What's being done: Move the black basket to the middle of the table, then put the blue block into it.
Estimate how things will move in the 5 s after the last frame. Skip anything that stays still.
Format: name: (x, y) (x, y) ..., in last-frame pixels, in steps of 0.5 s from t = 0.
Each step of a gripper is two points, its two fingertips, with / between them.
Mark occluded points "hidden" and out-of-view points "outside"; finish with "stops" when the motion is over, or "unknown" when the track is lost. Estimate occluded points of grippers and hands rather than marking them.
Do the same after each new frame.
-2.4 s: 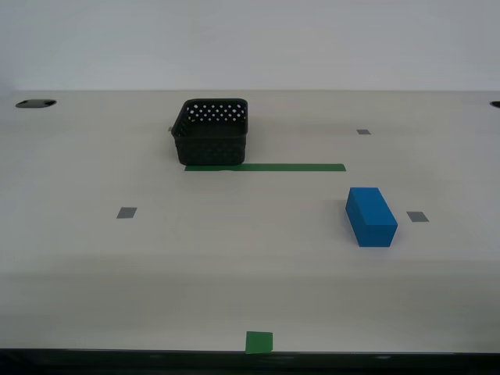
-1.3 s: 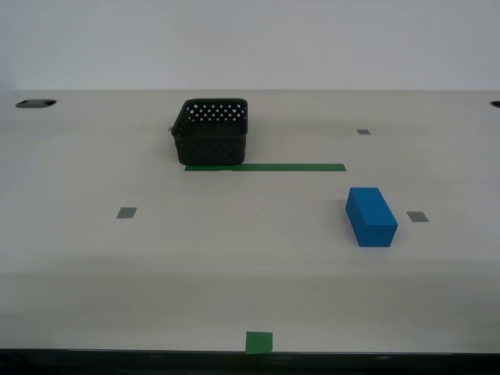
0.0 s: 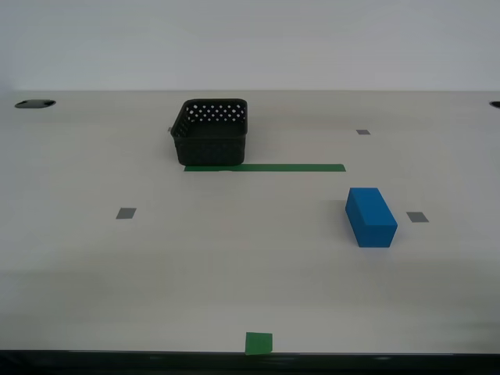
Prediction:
black perforated basket: (210, 132) (210, 132) (210, 132) (210, 132) (210, 132) (228, 127) (248, 145) (257, 163) (264, 165) stops
left gripper: outside (162, 70)/(166, 69) (175, 87)/(180, 87) (164, 131)/(194, 128) (173, 134)/(186, 132) (192, 125)/(198, 125) (210, 135)/(215, 135) (213, 118)/(220, 117) (212, 63)/(221, 63) (178, 27)/(183, 26) (167, 20)/(170, 19)
right gripper: outside outside outside outside outside outside outside outside (475, 28)/(481, 32) (404, 74)/(414, 78) (365, 162)/(399, 163)

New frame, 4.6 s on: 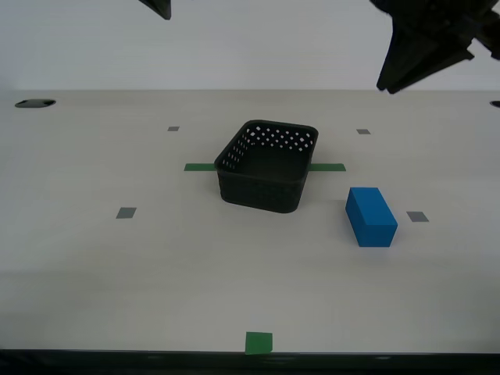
blue block: (371, 217) (371, 217) (371, 217) (371, 215) (367, 206) (317, 143) (287, 116) (282, 133) (277, 151) (275, 158) (275, 158)
right gripper: (380, 90)/(391, 93) (360, 186)/(401, 186) (348, 205)/(395, 205) (346, 210)/(389, 208) (350, 215)/(385, 207) (301, 149)/(335, 147) (269, 111)/(303, 114) (259, 110)/(296, 116) (249, 108)/(289, 119) stops

